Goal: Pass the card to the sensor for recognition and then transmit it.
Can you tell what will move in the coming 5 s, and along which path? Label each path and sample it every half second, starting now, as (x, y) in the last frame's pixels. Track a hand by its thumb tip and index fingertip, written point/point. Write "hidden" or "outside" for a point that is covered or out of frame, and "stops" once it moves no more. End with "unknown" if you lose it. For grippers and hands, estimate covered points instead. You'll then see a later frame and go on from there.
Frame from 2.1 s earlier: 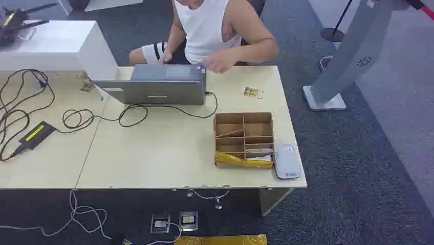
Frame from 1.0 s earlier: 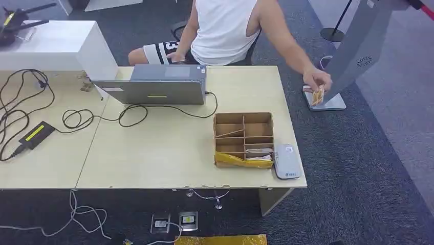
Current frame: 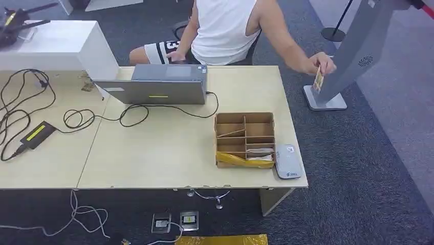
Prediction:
gold patterned card: (319, 81) (323, 64) (327, 47) (305, 60) (300, 66) (295, 58) (296, 58) (298, 59) (298, 85) (299, 110) (298, 130)
right robot hand: outside outside (338, 42)/(342, 5) (305, 62)/(300, 16) (300, 67)/(294, 25) (296, 61)/(290, 45) (297, 62)/(292, 55) (299, 63)/(294, 55) (300, 89)/(295, 81) (301, 114)/(297, 107) (300, 134)/(296, 127)
human hand on the right: (317, 69)/(322, 71) (317, 55)/(322, 56) (317, 40)/(323, 42) (293, 54)/(299, 55) (284, 61)/(290, 62) (285, 59)/(292, 57) (257, 56)/(263, 58) (239, 75)/(243, 81) (235, 77)/(240, 83) (232, 80)/(237, 85) (229, 81)/(235, 86)

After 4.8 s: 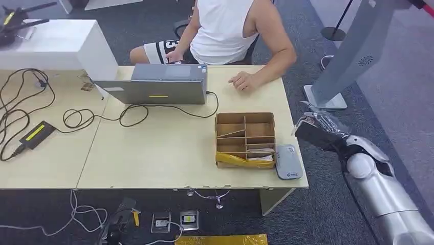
gold patterned card: (299, 126) (296, 136) (292, 147) (290, 153) (290, 154) (290, 154) (297, 152) (306, 148) (325, 84) (333, 20) (314, 23)
right robot hand: (302, 130)/(298, 122) (298, 140)/(293, 134) (294, 150)/(288, 145) (292, 157)/(286, 152) (292, 158)/(286, 154) (292, 158)/(285, 154) (299, 156)/(293, 149) (308, 152)/(303, 144) (327, 89)/(323, 79) (335, 26)/(333, 15) (325, 24)/(325, 4)
left robot hand: (125, 222)/(111, 217) (119, 218)/(103, 213) (112, 215)/(96, 209) (111, 213)/(94, 208) (113, 212)/(97, 207) (115, 210)/(99, 205) (87, 218)/(70, 213) (53, 229)/(34, 223) (56, 237)/(35, 232) (82, 234)/(62, 229) (92, 232)/(74, 226)
human hand on the right: (229, 81)/(235, 86) (229, 82)/(235, 86) (229, 82)/(235, 87) (230, 82)/(236, 87) (230, 82)/(236, 87) (230, 82)/(236, 87) (230, 82)/(235, 87) (229, 82)/(235, 87) (236, 76)/(239, 84) (272, 44)/(286, 57) (286, 36)/(303, 50)

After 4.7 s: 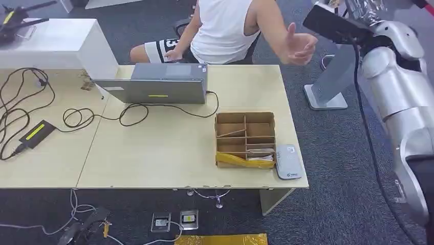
gold patterned card: (332, 5) (302, 35) (272, 65) (258, 83) hidden hidden hidden hidden hidden hidden hidden
right robot hand: (334, 12)/(332, 1) (319, 32)/(320, 7) (304, 51)/(309, 13) (284, 66)/(294, 21) (272, 97)/(276, 54) (273, 141)/(269, 97) (267, 169)/(261, 130) (268, 165)/(264, 130) (270, 159)/(265, 119) (267, 159)/(261, 118) (261, 160)/(255, 122)
left robot hand: (91, 230)/(73, 224) (92, 233)/(75, 228) (93, 235)/(77, 231) (94, 241)/(77, 238) outside outside outside outside outside outside outside
human hand on the right: (293, 24)/(315, 40) (281, 44)/(294, 56) (269, 64)/(273, 73) (252, 82)/(250, 90) (244, 89)/(240, 100) (240, 93)/(240, 101) stops

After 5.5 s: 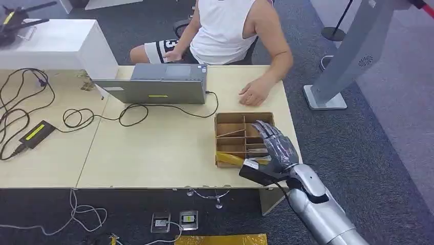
gold patterned card: (260, 151) (260, 151) (259, 145) (259, 140) (258, 134) (275, 95) (285, 66) (273, 80) (264, 90) (261, 95) (258, 99)
right robot hand: (258, 164)/(252, 125) (260, 169)/(254, 128) (260, 159)/(255, 129) (261, 149)/(256, 129) (261, 139)/(256, 130) (278, 99)/(274, 90) (291, 70)/(287, 59) (286, 87)/(286, 57) (283, 97)/(285, 56) outside outside
left robot hand: outside (100, 242)/(87, 240) (101, 241)/(87, 239) (102, 240)/(86, 238) (102, 239)/(86, 237) (103, 238)/(87, 235) (103, 236)/(88, 233) (100, 234)/(85, 230) (93, 233)/(77, 230) (81, 235)/(63, 234) (68, 237)/(50, 238)
human hand on the right: (240, 93)/(240, 102) (239, 93)/(240, 102) (239, 93)/(240, 102) (239, 93)/(240, 102) (239, 93)/(240, 102) (259, 73)/(259, 90) (274, 61)/(272, 83) (268, 77)/(263, 96) (263, 89)/(257, 106) (262, 94)/(257, 109) (260, 99)/(256, 112)

